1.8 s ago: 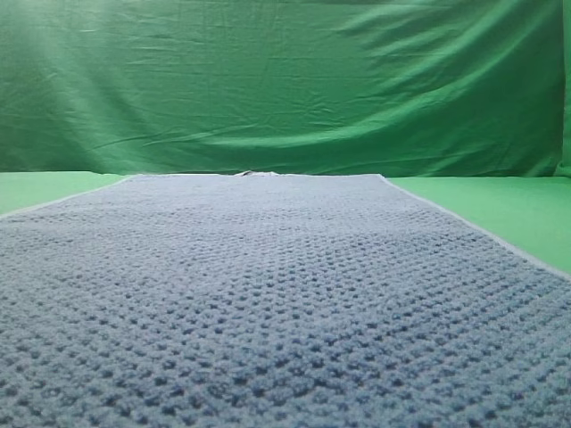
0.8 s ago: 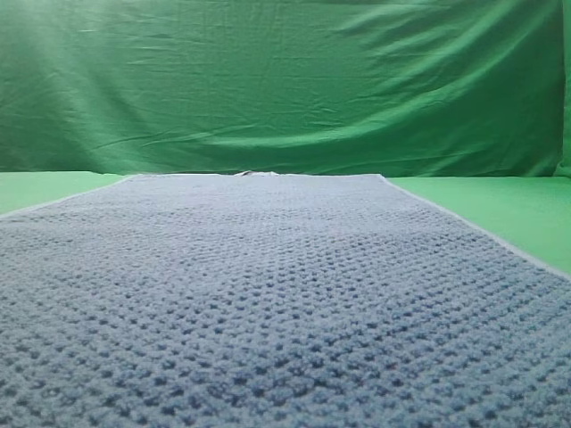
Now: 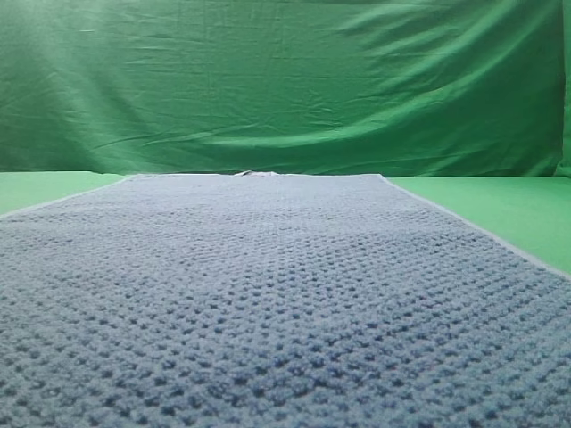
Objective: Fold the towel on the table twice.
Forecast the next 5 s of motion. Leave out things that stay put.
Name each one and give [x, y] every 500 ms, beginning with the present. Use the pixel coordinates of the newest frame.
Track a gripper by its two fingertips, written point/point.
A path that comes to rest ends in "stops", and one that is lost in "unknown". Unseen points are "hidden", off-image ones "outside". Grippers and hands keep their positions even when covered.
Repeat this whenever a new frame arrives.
left gripper: outside outside outside outside outside [32, 162]/[56, 158] [19, 173]/[65, 170] [6, 184]/[73, 183] [0, 201]/[78, 200] [19, 212]/[64, 210] [46, 207]/[64, 205]
right gripper: outside outside outside outside [477, 98]/[493, 101] [432, 160]/[458, 161] [414, 182]/[464, 182] [395, 204]/[470, 204] [388, 215]/[468, 213] [395, 214]/[446, 212] [401, 213]/[422, 211]

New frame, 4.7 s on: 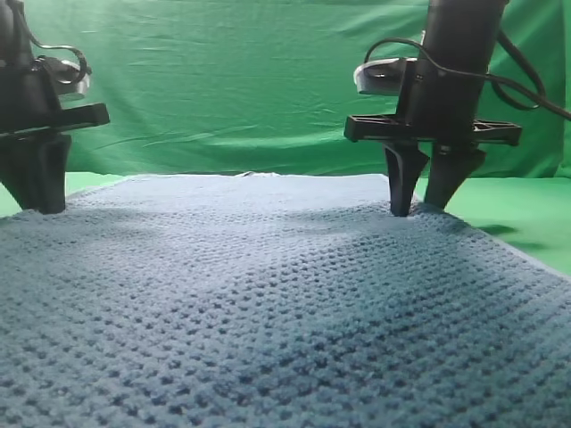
blue waffle-weave towel: [277, 309] [276, 302] [262, 202] [255, 136] [255, 114] [258, 99] [270, 109] [279, 117] [280, 118] [282, 146] [283, 174]
left gripper: [32, 213]/[54, 211] [55, 203]/[72, 200] outside outside outside outside outside outside outside outside [65, 87]/[79, 82]
right gripper: [400, 214]/[432, 210] [401, 213]/[415, 212] outside outside outside outside outside outside outside outside [444, 95]/[459, 94]

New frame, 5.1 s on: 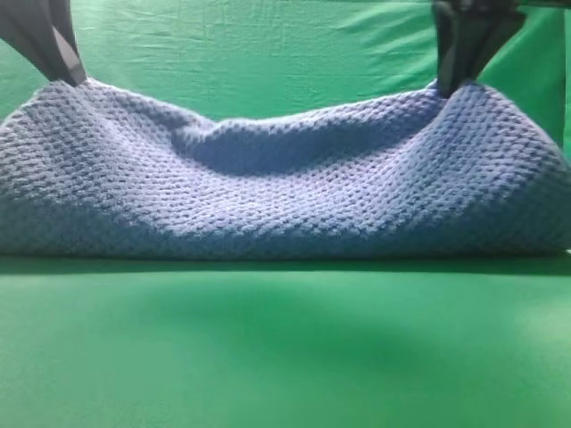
blue waffle-weave towel: [284, 181] [280, 189] [274, 190] [270, 202] stops
left gripper: [65, 87]/[79, 82] [83, 106]/[95, 103] [84, 108]/[106, 102] [74, 95]/[122, 80] [89, 37]/[126, 23] outside outside outside outside outside outside
right gripper: [444, 95]/[459, 94] [417, 123]/[430, 122] [414, 129]/[438, 128] [397, 112]/[453, 110] [426, 34]/[466, 33] outside outside outside outside outside outside

